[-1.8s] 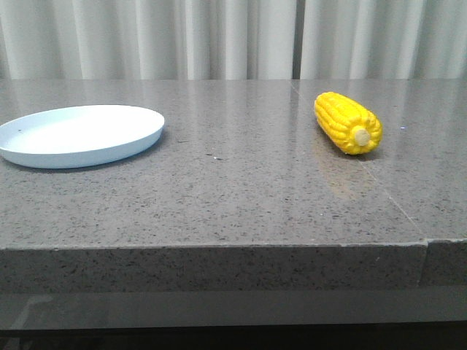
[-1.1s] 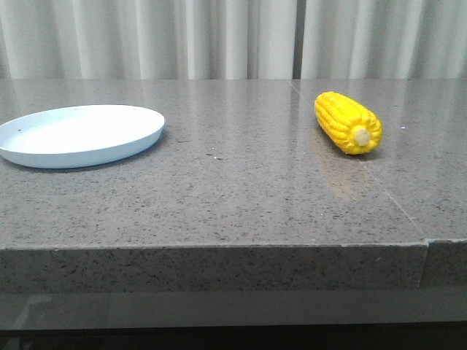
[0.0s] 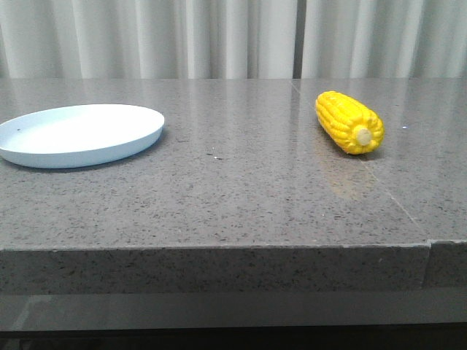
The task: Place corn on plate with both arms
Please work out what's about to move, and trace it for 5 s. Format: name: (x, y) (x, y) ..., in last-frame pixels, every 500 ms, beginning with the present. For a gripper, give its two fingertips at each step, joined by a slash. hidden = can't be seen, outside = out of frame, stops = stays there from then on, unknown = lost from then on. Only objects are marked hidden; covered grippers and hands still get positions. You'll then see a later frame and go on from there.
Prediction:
light blue plate: (80, 136) (80, 136) (80, 136) (80, 136) (80, 136) (80, 136) (86, 135) (88, 138) (127, 100) (183, 100) (194, 134)
robot's left gripper: outside outside outside outside outside outside/(23, 108) outside/(24, 129) (12, 128)/(14, 128) (31, 47)/(32, 47) (114, 79)/(116, 79) (105, 93)/(124, 88)

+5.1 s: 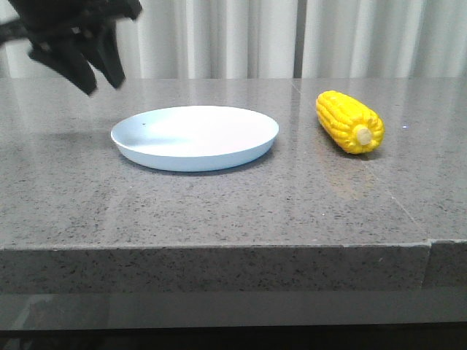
yellow corn cob: (349, 122) (349, 122) (349, 122) (349, 122) (349, 122) (349, 122) (349, 122) (349, 122) (350, 123) (342, 90) (261, 81)
robot's left gripper: (92, 75)/(114, 70) outside outside outside outside stops
robot's right gripper: outside outside outside outside outside outside outside (409, 28)/outside (319, 100)/(367, 116) (326, 104)/(358, 114) (225, 46)/(258, 64)

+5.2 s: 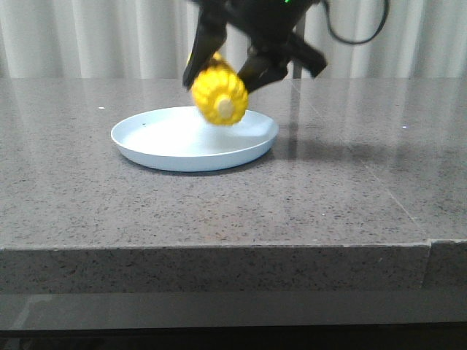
yellow corn cob: (217, 88) (204, 125) (194, 126) stops
robot's right gripper: (193, 78)/(227, 95) (185, 109)/(229, 129) outside/(262, 24) outside outside outside outside outside outside outside outside

